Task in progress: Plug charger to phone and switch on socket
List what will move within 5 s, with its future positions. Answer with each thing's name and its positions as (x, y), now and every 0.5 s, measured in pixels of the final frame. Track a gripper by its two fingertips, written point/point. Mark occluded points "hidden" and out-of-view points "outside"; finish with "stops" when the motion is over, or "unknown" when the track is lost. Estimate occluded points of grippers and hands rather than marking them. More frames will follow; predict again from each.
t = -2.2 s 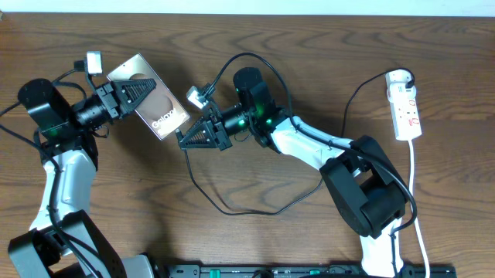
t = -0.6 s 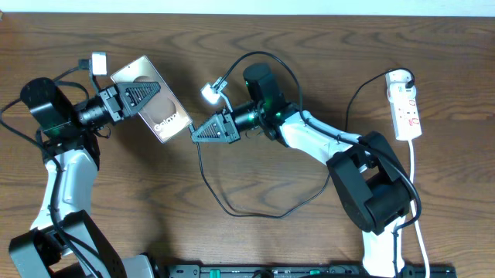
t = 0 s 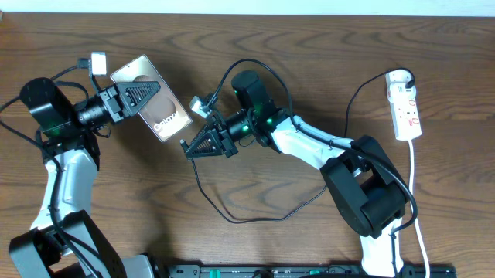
robot's right gripper: (187, 154)/(187, 154) (187, 153)/(187, 153) (185, 151)/(185, 151) (187, 147)/(187, 147) (187, 145)/(187, 145) (187, 145)/(187, 145) (184, 148)/(184, 148) (184, 147)/(184, 147) (187, 143)/(187, 143) stops

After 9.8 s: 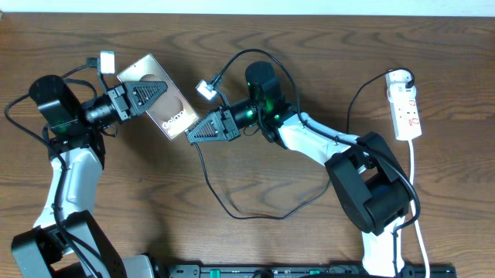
Galaxy smartphone: (159, 97) (146, 98) (132, 98) (118, 99) (110, 100) stops
black charger cable: (308, 202) (309, 208) (309, 209) (306, 210) (305, 211) (305, 204) (334, 222) (358, 228) (364, 230) stops
robot's left gripper: (165, 86)/(165, 86) (150, 86)/(150, 86) (137, 86)/(137, 86) (114, 87)/(114, 87) stops
robot's right gripper: (190, 138)/(190, 138) (193, 143)/(193, 143) (189, 150)/(189, 150) (180, 167)/(180, 167) (179, 165)/(179, 165) (180, 144)/(180, 144) (237, 137)/(237, 137) (278, 139)/(278, 139) (275, 145)/(291, 145) (271, 148)/(297, 148) (269, 154)/(289, 155)

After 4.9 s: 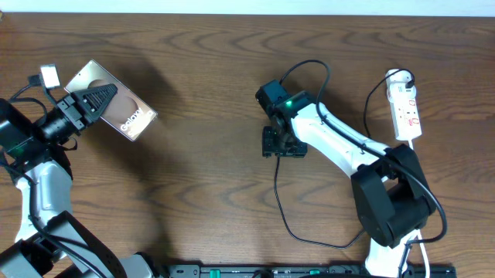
Galaxy smartphone: (111, 100) (111, 100) (111, 100) (111, 100) (111, 100) (115, 100) (126, 100) (131, 100) (132, 100) (138, 100) (138, 100)
black charger cable: (364, 230) (364, 230) (364, 230) (364, 230) (353, 227) (334, 221) (326, 220) (320, 216) (314, 212) (310, 208) (307, 205)
robot's left gripper: (115, 88)/(115, 88) (115, 88)/(115, 88) (115, 88)/(115, 88) (115, 88)/(115, 88) (115, 88)/(115, 88) (115, 88)/(115, 88) (135, 88)/(135, 88) (135, 87)/(135, 87) (135, 88)/(135, 88) (143, 88)/(143, 87) (143, 88)/(143, 87)
robot's right gripper: (269, 153)/(289, 154) (268, 155)/(286, 156) (271, 155)/(282, 155) (272, 157)/(280, 157) (271, 155)/(271, 155) (210, 163)/(210, 163) (200, 165)/(200, 165) (195, 157)/(195, 157) (189, 159)/(189, 159) (185, 153)/(185, 153) (182, 150)/(182, 150)

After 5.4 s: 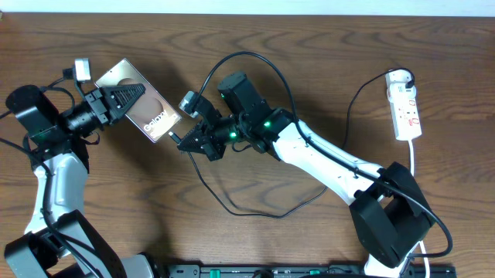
Galaxy smartphone: (138, 100) (138, 100) (138, 100) (139, 100) (141, 100) (142, 100) (143, 99) (149, 99) (150, 97) (150, 94) (152, 93)
robot's left gripper: (143, 88)/(143, 88) (143, 88)/(143, 88) (143, 88)/(143, 88) (143, 88)/(143, 88) (149, 87)/(149, 87) (149, 87)/(149, 87) (149, 87)/(149, 87) (159, 87)/(159, 87) (159, 87)/(160, 87) (161, 90)/(161, 90) (163, 92)/(163, 92)

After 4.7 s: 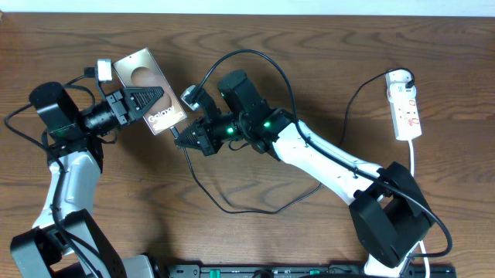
Galaxy smartphone: (150, 91) (150, 96) (137, 102) (141, 124) (149, 143) (150, 151) (153, 154) (157, 154) (159, 160) stops
black charger cable: (301, 198) (300, 198) (297, 197) (302, 205) (307, 212) (310, 213) (315, 215) (321, 218) stops
robot's left gripper: (162, 91)/(162, 91) (165, 95)/(165, 95) (138, 95)/(138, 95) (150, 122)/(150, 121) (155, 144)/(156, 143) (155, 151)/(155, 150) (155, 156)/(156, 149) (157, 165)/(160, 145) (155, 176)/(160, 151) (151, 186)/(158, 159) (115, 179)/(135, 154)
robot's right gripper: (178, 140)/(178, 140) (169, 143)/(186, 127) (171, 137)/(192, 121) (184, 119)/(207, 108) (185, 119)/(208, 109) (185, 119)/(208, 109) (185, 119)/(208, 109) (185, 119)/(208, 109) (185, 119)/(208, 109) (185, 120)/(208, 110) (191, 121)/(216, 114)

